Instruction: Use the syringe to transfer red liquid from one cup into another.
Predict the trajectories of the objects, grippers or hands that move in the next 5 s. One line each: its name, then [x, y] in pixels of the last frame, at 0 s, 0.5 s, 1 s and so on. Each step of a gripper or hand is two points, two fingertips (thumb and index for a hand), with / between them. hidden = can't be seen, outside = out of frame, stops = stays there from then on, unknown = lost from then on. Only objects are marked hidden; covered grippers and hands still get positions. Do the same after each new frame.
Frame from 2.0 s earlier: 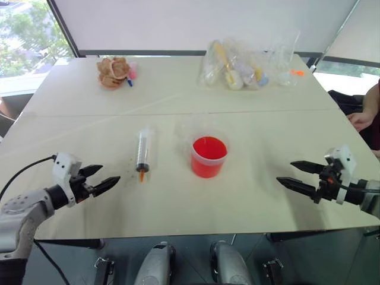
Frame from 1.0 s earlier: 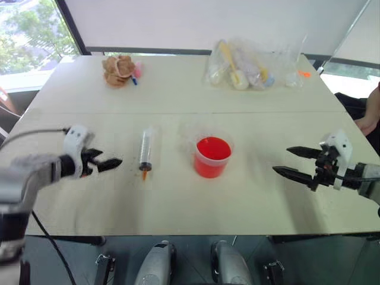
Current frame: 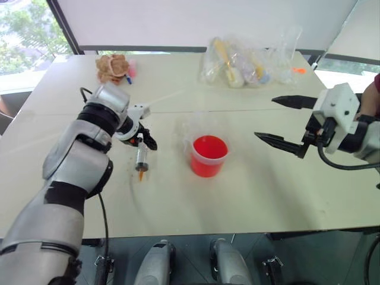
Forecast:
clear syringe with orange tip: [143, 152] [154, 135] [204, 62] [225, 101] [225, 112] [227, 118] [223, 114] [226, 123] [223, 112] [222, 110] [221, 106]
left gripper: [156, 149]/[137, 142] [165, 129]/[151, 122] [216, 62]/[198, 57] [236, 105]/[221, 92] [236, 116]/[221, 104] [238, 123]/[224, 110] [233, 119]/[218, 106] [235, 129]/[221, 115] [233, 119]/[218, 107] [231, 120]/[216, 107] [230, 117]/[215, 105]
right gripper: [254, 133]/[271, 100] [257, 136]/[274, 104] [277, 67]/[309, 31] [263, 55]/[296, 12] [245, 72]/[273, 31] [245, 78]/[270, 41] [240, 87]/[264, 49] [232, 89]/[242, 71] [233, 79]/[234, 69] [233, 74]/[231, 67] [262, 61]/[268, 53]
human hand: [355, 119]/[358, 128] [354, 121]/[357, 129] [351, 117]/[356, 126] [347, 117]/[352, 126] [350, 118]/[356, 126] outside outside outside outside outside outside

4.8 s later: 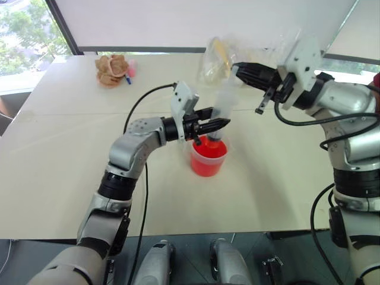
clear syringe with orange tip: [223, 109] [219, 101] [222, 59] [221, 52] [216, 66] [212, 60] [209, 58] [210, 72] [208, 82] [203, 90] [202, 92]
left gripper: [231, 120]/[216, 108] [228, 111]/[214, 101] [234, 64]/[217, 53] [232, 57]/[216, 47] [225, 75]/[211, 64] [222, 69]/[207, 60] [220, 67]/[204, 58] [220, 82]/[205, 72] [217, 91]/[203, 80] [212, 98]/[199, 86] [212, 100]/[199, 88]
right gripper: [234, 72]/[233, 65] [304, 44]/[322, 35] [320, 36]/[347, 25] [297, 29]/[326, 11] [270, 26]/[299, 4] [259, 28]/[287, 6] [256, 30]/[284, 7] [241, 36]/[267, 13] [223, 45]/[245, 23] [213, 56]/[227, 32] [209, 58]/[214, 39]

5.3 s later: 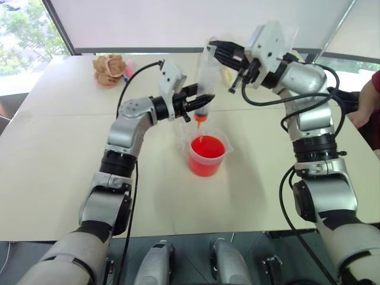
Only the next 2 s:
clear syringe with orange tip: [205, 87] [208, 88] [207, 87] [180, 91] [149, 97]
left gripper: [215, 96]/[201, 84] [219, 96]/[205, 84] [217, 93]/[203, 81] [190, 93]/[177, 84] [160, 94]/[147, 89]
right gripper: [211, 51]/[210, 42] [211, 56]/[210, 48] [211, 55]/[211, 47] [216, 83]/[220, 65] [223, 117]/[228, 92]

